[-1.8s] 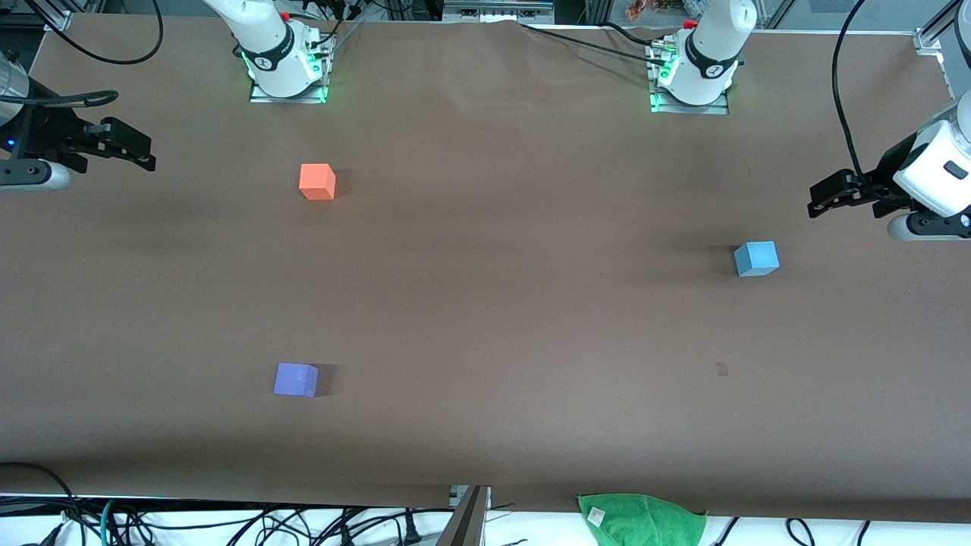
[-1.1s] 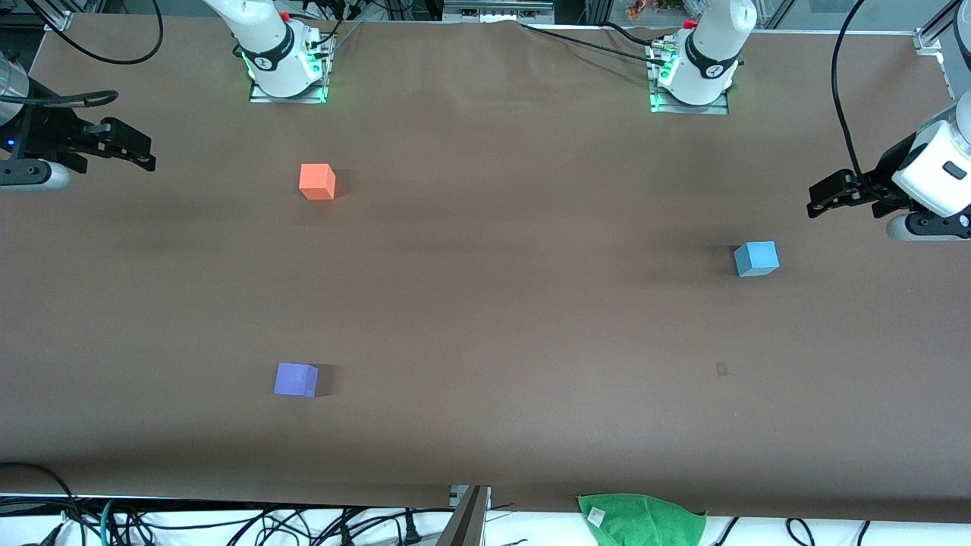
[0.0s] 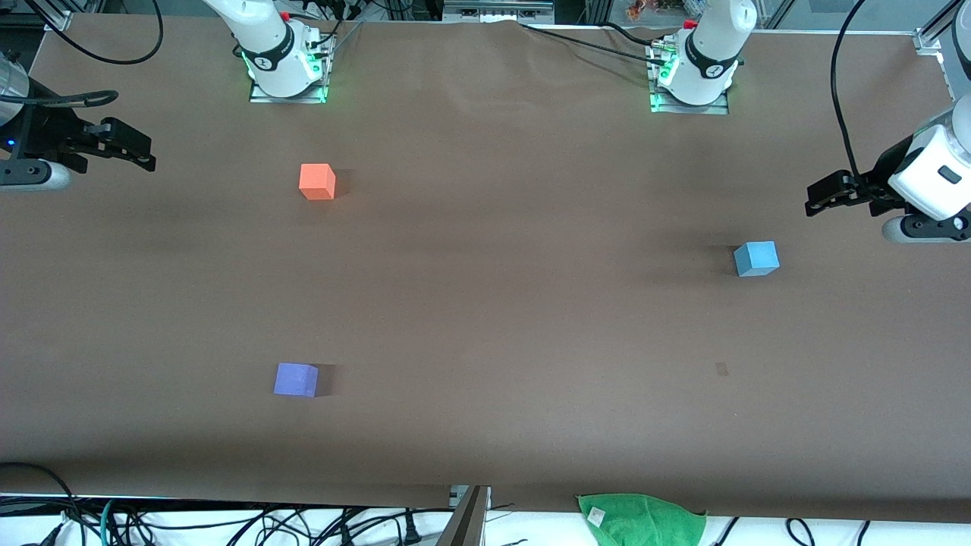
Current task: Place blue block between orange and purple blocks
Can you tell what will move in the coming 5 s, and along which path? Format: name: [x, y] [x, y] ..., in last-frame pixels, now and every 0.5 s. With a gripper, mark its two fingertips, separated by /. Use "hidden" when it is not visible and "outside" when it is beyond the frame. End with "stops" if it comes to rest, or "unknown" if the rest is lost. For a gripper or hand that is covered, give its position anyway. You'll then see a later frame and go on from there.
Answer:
light blue block: [757, 258] [757, 258] [757, 258] [757, 258] [757, 258] [757, 258] [755, 259] [755, 264] [703, 268] hidden hidden
robot's left gripper: [809, 209]/[869, 209] [804, 215]/[862, 214] [804, 214]/[861, 214] [808, 238]/[858, 235] [761, 260]/[803, 258] [745, 261]/[784, 260] [739, 257]/[770, 256] [745, 263]/[770, 263] [706, 262]/[734, 267] [576, 257]/[603, 262] [502, 256]/[527, 259]

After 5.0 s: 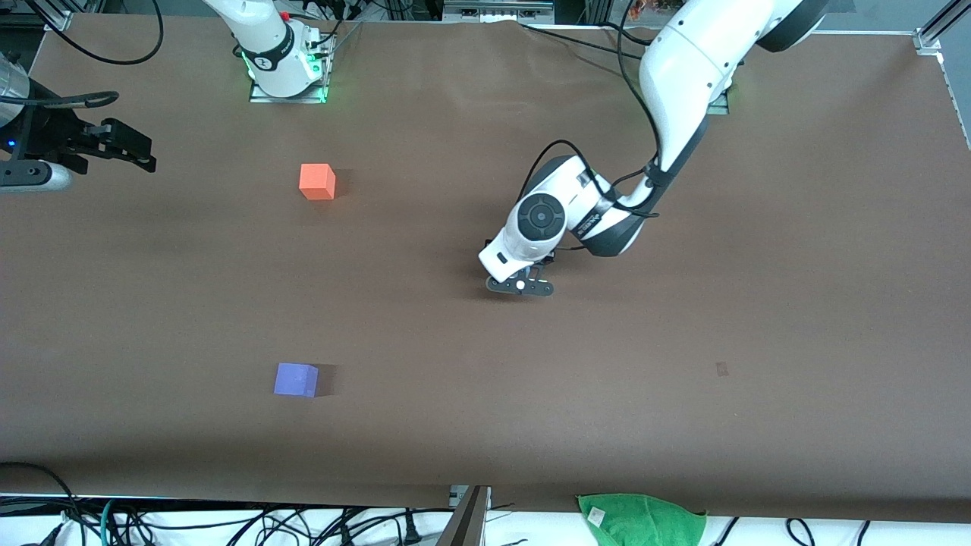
robot's left gripper: [501, 256]/[526, 259] [498, 261]/[526, 262] [509, 258]/[552, 258] [604, 253]/[656, 248] [738, 242]/[798, 236] [809, 235]/[872, 236] [823, 222]/[885, 222] [816, 194]/[877, 194] [813, 194]/[874, 194] [810, 194]/[871, 195] [807, 199]/[867, 200]
robot's right gripper: [88, 167]/[150, 166] [88, 168]/[151, 166] [89, 169]/[151, 167] [104, 183]/[164, 181] [126, 202]/[183, 199] [223, 222]/[277, 220] [332, 229]/[383, 236] [416, 240]/[461, 251] [455, 247]/[497, 256] [480, 251]/[520, 257] [496, 254]/[536, 259]

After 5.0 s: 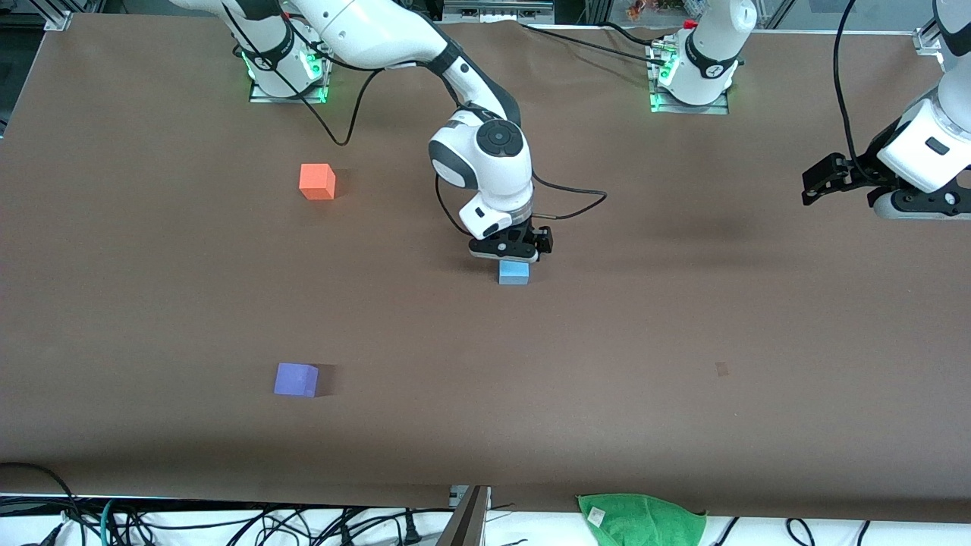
light blue block: [514, 267] [514, 267] [514, 267] [512, 269] [504, 276] [479, 281] [405, 276] [331, 271] [311, 268] stops
robot's right gripper: [496, 254]/[536, 259] [494, 259]/[533, 263] [491, 260]/[530, 263] [496, 262]/[529, 264] [502, 266]/[526, 268] [474, 273]/[501, 277] [400, 261]/[429, 267] [311, 263]/[341, 267] [284, 262]/[311, 266] [292, 259]/[317, 262] [297, 257]/[321, 260]

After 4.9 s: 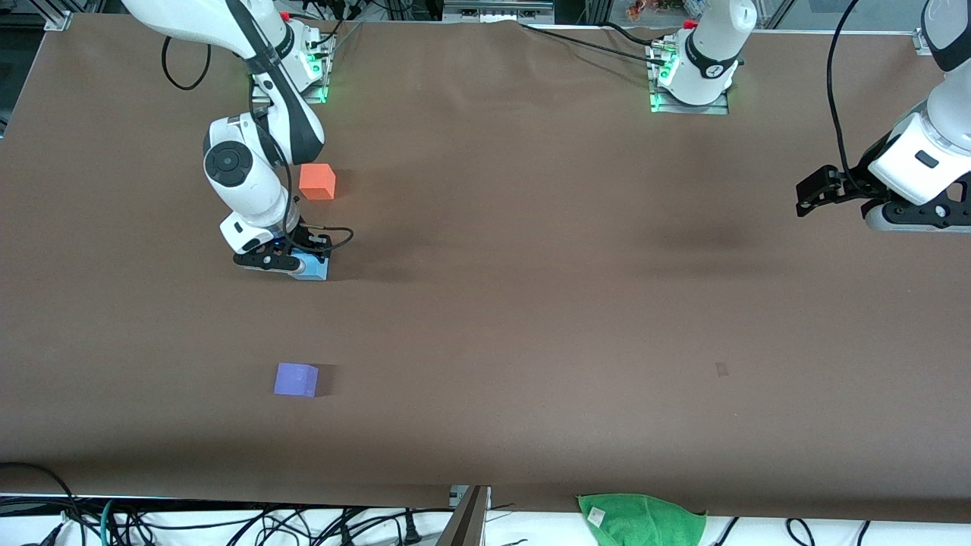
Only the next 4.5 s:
robot's right gripper: [296, 257]/[320, 260] [300, 260]/[324, 262] [292, 259]/[330, 262] [270, 261]/[312, 261] [222, 254]/[272, 250] [158, 224]/[215, 218] [117, 192]/[179, 189] [106, 174]/[170, 169] [68, 145]/[136, 142] [88, 143]/[154, 139]

